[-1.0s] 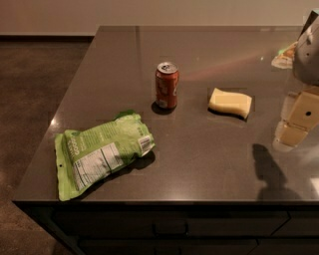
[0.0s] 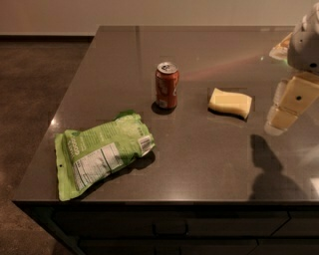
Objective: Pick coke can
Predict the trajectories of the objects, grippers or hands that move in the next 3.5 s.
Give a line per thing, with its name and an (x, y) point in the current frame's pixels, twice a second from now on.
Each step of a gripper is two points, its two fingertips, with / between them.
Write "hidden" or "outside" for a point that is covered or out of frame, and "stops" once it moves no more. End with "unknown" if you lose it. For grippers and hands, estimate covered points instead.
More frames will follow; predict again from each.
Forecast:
red coke can: (167, 86) (167, 86) (167, 86) (167, 86) (166, 84) (153, 83) (116, 83) hidden
robot gripper: (272, 132)/(277, 102) (237, 105)/(243, 79) (206, 99)/(212, 75) (181, 97)/(187, 76) (172, 93)/(176, 77) (169, 84)/(170, 76) (168, 73)/(164, 69) (169, 74)/(165, 69)

